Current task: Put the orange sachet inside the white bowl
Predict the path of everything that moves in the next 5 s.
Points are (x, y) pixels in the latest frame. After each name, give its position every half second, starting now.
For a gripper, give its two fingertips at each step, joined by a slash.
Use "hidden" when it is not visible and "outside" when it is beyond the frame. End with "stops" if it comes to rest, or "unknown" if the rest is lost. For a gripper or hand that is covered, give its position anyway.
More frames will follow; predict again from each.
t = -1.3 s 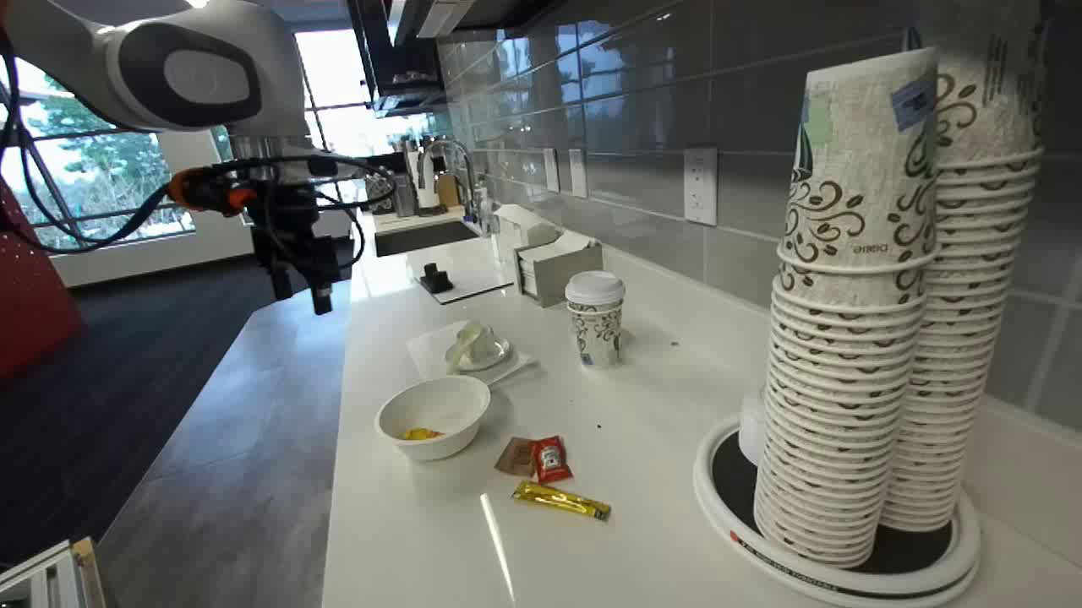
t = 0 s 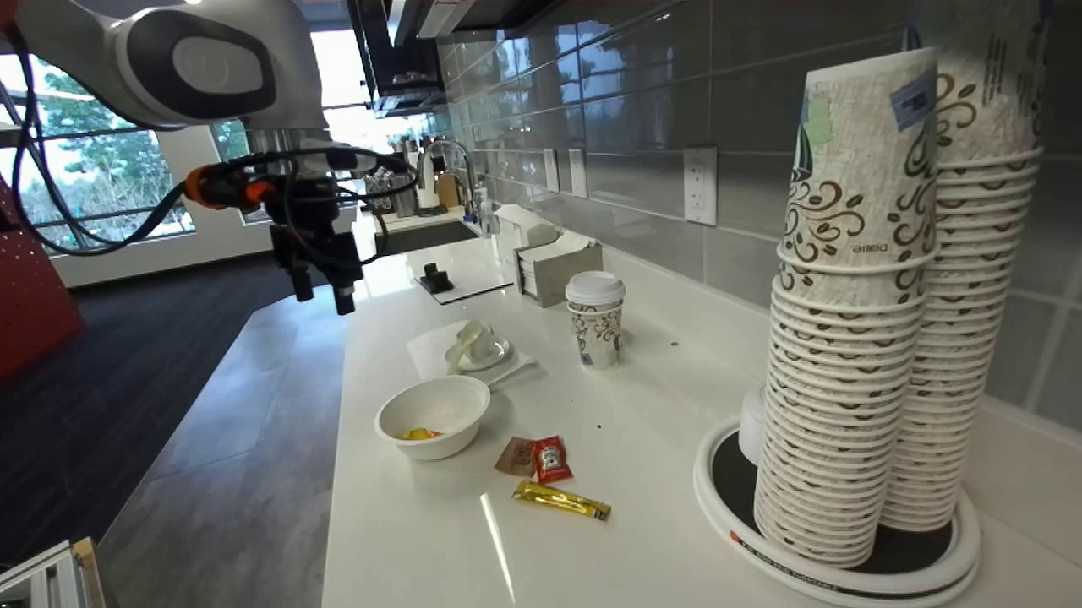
gripper: (345, 312)/(308, 300) (442, 302)/(393, 290) (510, 328)/(448, 319) (562, 396)/(492, 391) (573, 429)/(501, 422) (563, 433)/(493, 425) (558, 437)/(488, 429) (572, 443)/(510, 439) (575, 456)/(525, 453) (559, 458)/(546, 457) (554, 449)/(553, 449)

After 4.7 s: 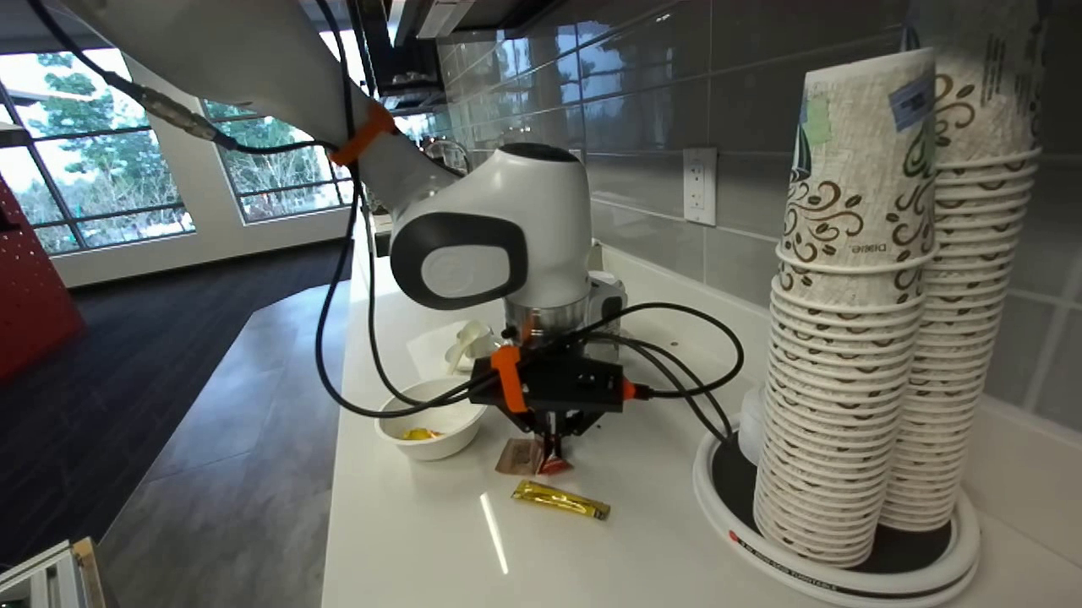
red-orange sachet: (551, 458) (537, 442) (477, 402) (418, 375) (402, 369) (417, 374) (425, 388) (429, 401) (428, 399) (429, 405) (431, 413)
gripper: (557, 455)/(550, 455) (539, 440)/(538, 440) (481, 400)/(479, 400) (417, 364)/(415, 363) (406, 365)/(405, 364) (425, 367)/(424, 367) (433, 383)/(432, 383) (437, 396)/(435, 396) (451, 403)/(434, 397) (458, 372)/(423, 356) (453, 374)/(416, 353)

